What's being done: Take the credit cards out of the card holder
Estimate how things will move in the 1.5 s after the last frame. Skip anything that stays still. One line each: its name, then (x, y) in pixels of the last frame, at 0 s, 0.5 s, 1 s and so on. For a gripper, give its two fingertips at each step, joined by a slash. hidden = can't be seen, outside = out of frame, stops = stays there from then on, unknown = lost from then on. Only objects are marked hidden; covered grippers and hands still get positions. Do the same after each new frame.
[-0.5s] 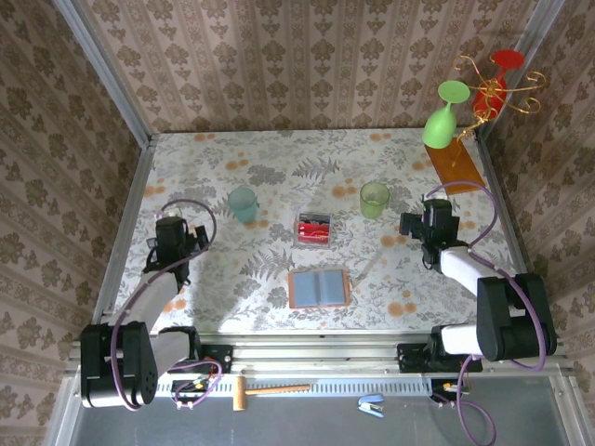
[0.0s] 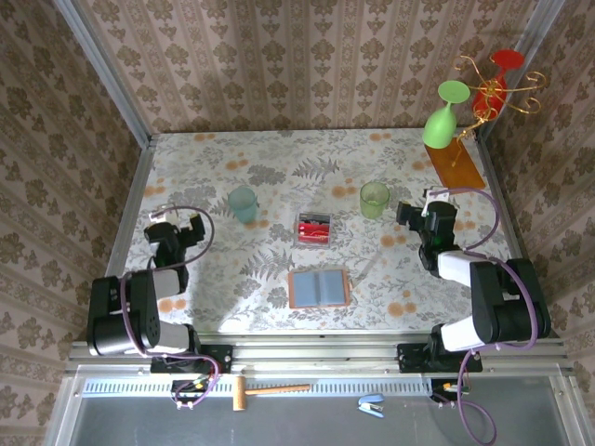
robot's left gripper: (160, 224)/(192, 216) (179, 216)/(211, 215) (182, 210)/(214, 210) (182, 210)/(214, 211)

